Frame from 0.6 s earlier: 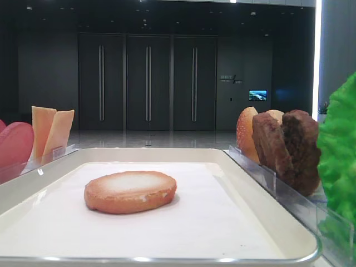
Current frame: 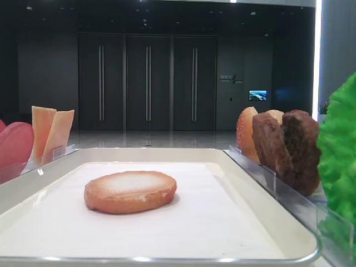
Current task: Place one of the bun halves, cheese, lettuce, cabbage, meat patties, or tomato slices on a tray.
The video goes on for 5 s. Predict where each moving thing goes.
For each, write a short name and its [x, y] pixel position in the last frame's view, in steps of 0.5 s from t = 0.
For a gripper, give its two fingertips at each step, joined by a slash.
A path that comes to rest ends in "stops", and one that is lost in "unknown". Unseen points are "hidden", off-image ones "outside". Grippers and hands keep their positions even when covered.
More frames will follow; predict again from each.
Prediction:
green lettuce leaf: [350, 151] [350, 151] [350, 151] [350, 151] [350, 151] [350, 151] [317, 104] [246, 28] [108, 24] [78, 120] [87, 131]
robot's right gripper: outside outside outside outside [332, 59]/outside [351, 92]/outside outside outside outside [95, 80]/[98, 82] [95, 87]/[98, 89]

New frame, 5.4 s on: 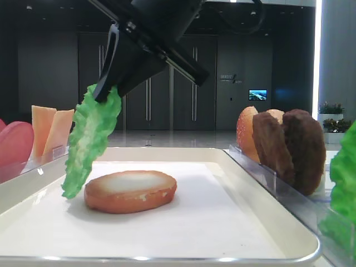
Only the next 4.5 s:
green lettuce leaf: [92, 138] [108, 144] [127, 173] [130, 178] stops
robot's right gripper: [103, 100]/[106, 101] [121, 105]/[124, 107] [162, 102]/[186, 109] [236, 53]/[260, 54] outside outside stops

